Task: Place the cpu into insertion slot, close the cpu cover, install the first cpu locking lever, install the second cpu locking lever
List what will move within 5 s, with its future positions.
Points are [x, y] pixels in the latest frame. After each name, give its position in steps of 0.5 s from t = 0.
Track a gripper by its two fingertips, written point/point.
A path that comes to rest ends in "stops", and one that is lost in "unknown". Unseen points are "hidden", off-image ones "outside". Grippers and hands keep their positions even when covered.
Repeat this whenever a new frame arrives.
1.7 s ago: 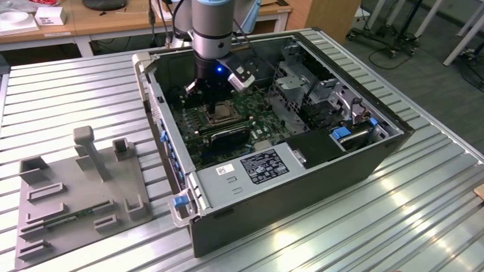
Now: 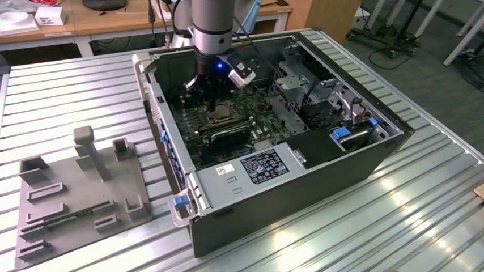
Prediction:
gripper: [212, 111]/[212, 111] [214, 110]/[214, 110] [217, 110]/[217, 110] [222, 108]/[222, 108] [222, 108]/[222, 108] [223, 108]/[222, 108] [222, 108]/[222, 108] [222, 108]/[222, 108] [221, 108]/[221, 108] stops

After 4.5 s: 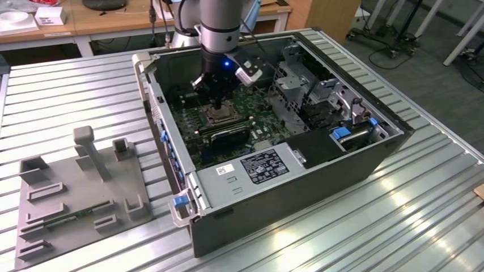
gripper: [218, 109]/[218, 109] [217, 109]/[217, 109] [217, 108]/[217, 108] [218, 106]/[217, 106] [217, 106]/[217, 106] [213, 107]/[213, 107] [209, 108]/[209, 108] stops

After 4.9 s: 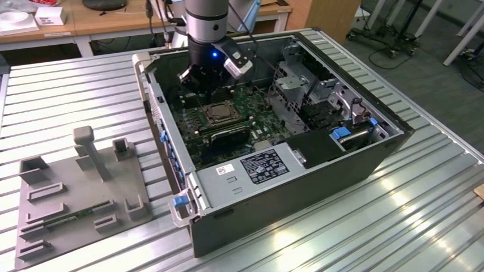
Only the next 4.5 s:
gripper: [208, 104]/[208, 105] [205, 105]/[205, 105] [201, 106]/[201, 107] [201, 107]/[201, 107] [200, 104]/[200, 104] [198, 101]/[198, 101] [197, 101]/[196, 101] [195, 100]/[195, 101] stops

